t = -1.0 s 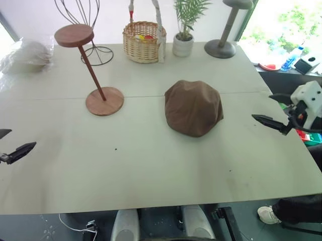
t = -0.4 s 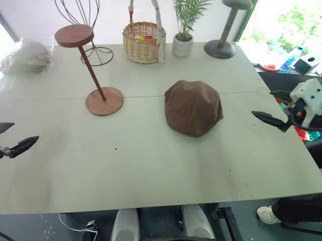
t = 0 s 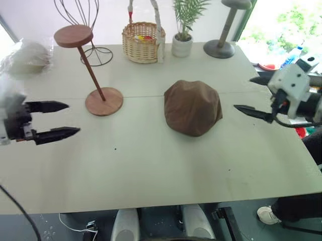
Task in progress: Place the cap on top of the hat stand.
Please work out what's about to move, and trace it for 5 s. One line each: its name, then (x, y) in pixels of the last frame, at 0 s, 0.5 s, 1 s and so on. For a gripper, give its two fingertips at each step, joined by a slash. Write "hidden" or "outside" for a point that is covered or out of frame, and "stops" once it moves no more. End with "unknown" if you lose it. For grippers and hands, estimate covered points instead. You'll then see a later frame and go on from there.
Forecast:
brown flat cap: (193, 108) (193, 108) (193, 108) (195, 103) (196, 100) (186, 77) (130, 2) (50, 9) (69, 44) (68, 46) (71, 48)
left gripper: (69, 106)/(80, 129) (119, 109)/(119, 133) (126, 111)/(125, 136) (129, 107)/(129, 132) (130, 105)/(131, 130) (111, 90)/(119, 113) (72, 81)/(88, 101) outside outside (5, 50)/(24, 74) (19, 56)/(42, 74)
right gripper: (249, 80)/(233, 105) (203, 115)/(194, 142) (190, 120)/(183, 142) (199, 105)/(189, 125) (202, 107)/(197, 116) (196, 82)/(193, 87) (143, 1)/(143, 7) (68, 8)/(68, 15) (80, 40)/(80, 47) (89, 41)/(90, 63) (103, 38)/(106, 70)

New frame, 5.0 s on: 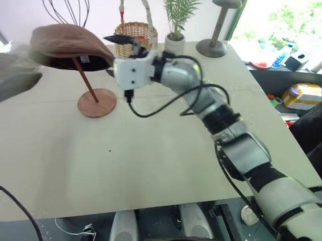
brown flat cap: (71, 48) (76, 47) (82, 47) (83, 47) (83, 42) (82, 18) (76, 18) (70, 42) (80, 53) stops
left gripper: (19, 56)/(42, 74) (35, 28)/(56, 68) (92, 36)/(97, 74) (101, 42)/(103, 63) (99, 45)/(100, 52) (82, 16)/(84, 23) (63, 17)/(66, 28) (61, 46)/(63, 61) (48, 45)/(69, 82) (50, 56)/(72, 91) (52, 68)/(75, 99)
right gripper: (103, 38)/(106, 70) (185, 41)/(175, 73) (205, 30)/(202, 55) (207, 31)/(203, 54) (206, 29)/(200, 52) (206, 35)/(199, 57) (206, 40)/(199, 59) (208, 42)/(200, 61) (211, 46)/(202, 63) (210, 46)/(201, 63) (208, 45)/(200, 62)

